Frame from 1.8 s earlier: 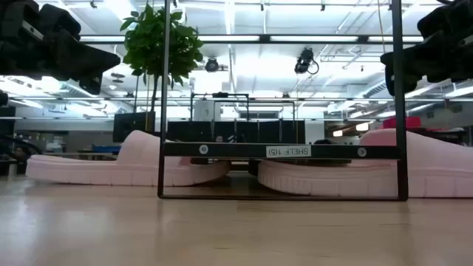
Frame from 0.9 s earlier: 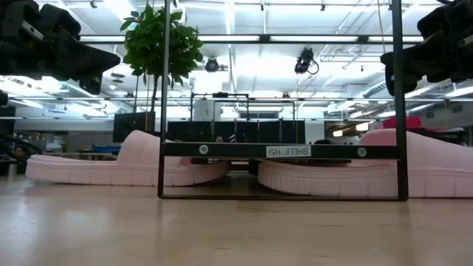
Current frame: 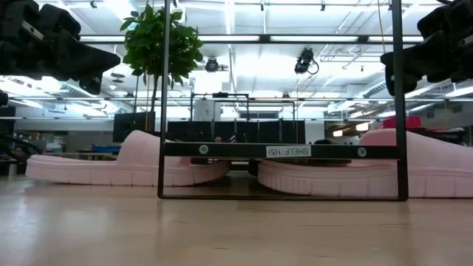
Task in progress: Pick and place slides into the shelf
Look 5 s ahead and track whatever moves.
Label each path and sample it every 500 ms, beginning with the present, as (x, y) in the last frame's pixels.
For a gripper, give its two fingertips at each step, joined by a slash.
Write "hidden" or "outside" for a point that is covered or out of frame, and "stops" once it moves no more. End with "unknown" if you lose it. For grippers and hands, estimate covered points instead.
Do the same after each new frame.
robot's left gripper: (118, 63)/(116, 60) (118, 62)/(116, 61) (118, 62)/(116, 61) (118, 63)/(116, 60) (118, 62)/(116, 61) (118, 63)/(116, 61) (118, 62)/(116, 60) (120, 34)/(120, 33) (125, 7)/(124, 4) (147, 22)/(146, 19) (153, 34)/(152, 32)
robot's right gripper: (384, 59)/(382, 59) (384, 59)/(382, 59) (384, 59)/(382, 59) (384, 59)/(382, 59) (384, 59)/(382, 59) (384, 59)/(382, 59) (384, 59)/(382, 59) (382, 23)/(381, 24) outside (343, 25)/(341, 29) (361, 68)/(360, 73)

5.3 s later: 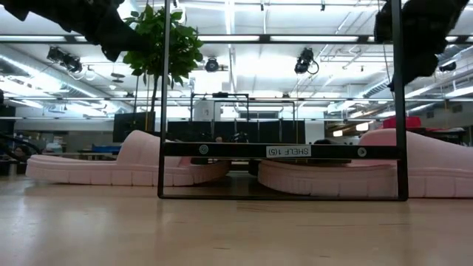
pink slide sandal: (388, 167) (388, 167) (388, 167) (388, 167) (388, 167) (388, 167) (388, 167) (390, 167) (397, 166) (409, 164) (411, 158)
robot's left gripper: (150, 48)/(149, 47) (144, 63)/(143, 62) (143, 63)/(143, 63) (143, 63)/(143, 63) (140, 68)/(140, 67) stops
robot's right gripper: (394, 86)/(394, 91) (437, 146)/(439, 151) (455, 148)/(460, 157) (445, 141)/(457, 157) (457, 153)/(470, 171) (458, 164)/outside (456, 176)/(460, 183) (458, 179)/(459, 181) (463, 176)/(464, 177) outside (470, 138)/(471, 139)

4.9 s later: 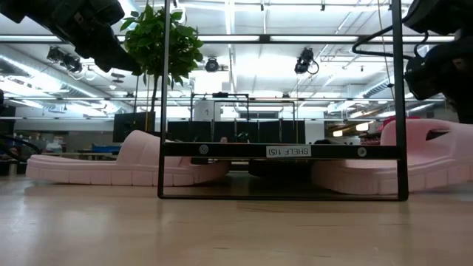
pink slide sandal: (411, 160) (411, 150) (418, 146) (418, 154) (415, 156) (413, 158) (420, 148) (419, 147) (420, 146) (414, 148) (414, 146)
black metal shelf: (282, 103) (284, 103) (303, 102) (304, 103) (302, 104) (302, 104) (320, 104) (319, 106) (319, 106) (314, 106) (313, 106)
robot's right gripper: (470, 138)/(471, 139) (469, 114)/(470, 115) (472, 105)/outside outside (465, 125)/(465, 125) (465, 136)/(465, 136) (441, 96)/(441, 96) (456, 101)/(455, 101) (462, 101)/(461, 100) (435, 103)/(434, 102) (420, 101)/(419, 101)

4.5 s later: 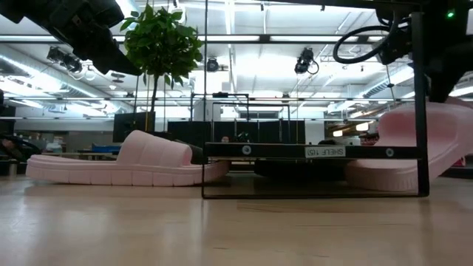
pink slide sandal: (414, 148) (414, 146) (413, 145) (414, 144) (379, 121) (316, 32) (311, 44) (315, 78) (315, 99) (303, 85) (302, 101)
robot's right gripper: (435, 103)/(434, 102) (420, 101)/(419, 101) (407, 97)/(405, 96) (406, 98)/(404, 97) (376, 73)/(375, 72) outside (361, 20)/(362, 20) (369, 50)/(370, 51) (375, 71)/(376, 73) (368, 71)/(369, 73) (372, 82)/(373, 84)

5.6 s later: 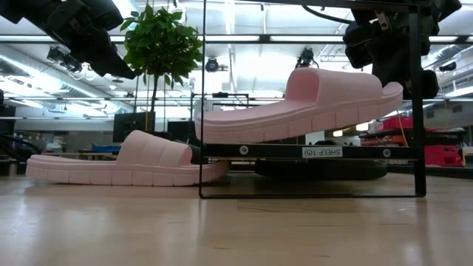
pink slide sandal: (301, 109) (301, 106) (302, 113) (303, 119) stops
robot's left gripper: (134, 77)/(134, 75) (134, 76)/(134, 76) (134, 76)/(134, 76) (134, 76)/(134, 75) (134, 76)/(134, 76) (134, 76)/(134, 76) (125, 93)/(125, 91) (110, 105)/(110, 104) (66, 129)/(69, 125) (115, 106)/(125, 90) (139, 135)/(156, 114)
robot's right gripper: (374, 92)/(375, 94) (376, 87)/(377, 89) (384, 108)/(385, 110) (385, 119)/(387, 122) (393, 123)/(399, 131) (398, 109)/(409, 124) (384, 92)/(393, 103) (373, 96)/(379, 101) stops

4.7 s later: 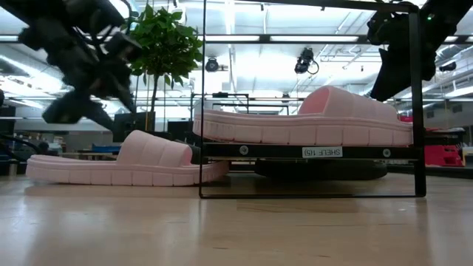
pink slide sandal: (129, 163) (129, 163) (128, 164) (125, 157) (135, 125) (148, 95) (201, 83) (255, 72) (266, 83) (272, 98) (276, 110)
robot's left gripper: (117, 130)/(134, 113) (128, 157)/(147, 137) (153, 149)/(155, 145) (123, 160)/(124, 159) (107, 129)/(108, 128) (170, 69)/(171, 68) (214, 58)/(214, 57) (266, 49)/(266, 48) (280, 67)/(280, 66) (281, 75)/(281, 74) (287, 83)/(287, 82)
robot's right gripper: (373, 97)/(379, 100) (373, 97)/(379, 100) (372, 97)/(378, 100) (372, 97)/(377, 99) (371, 96)/(376, 98) (370, 95)/(375, 98) (370, 95)/(375, 97) (370, 95)/(374, 96) (373, 97)/(374, 97) (375, 67)/(368, 71) (391, 51)/(380, 57)

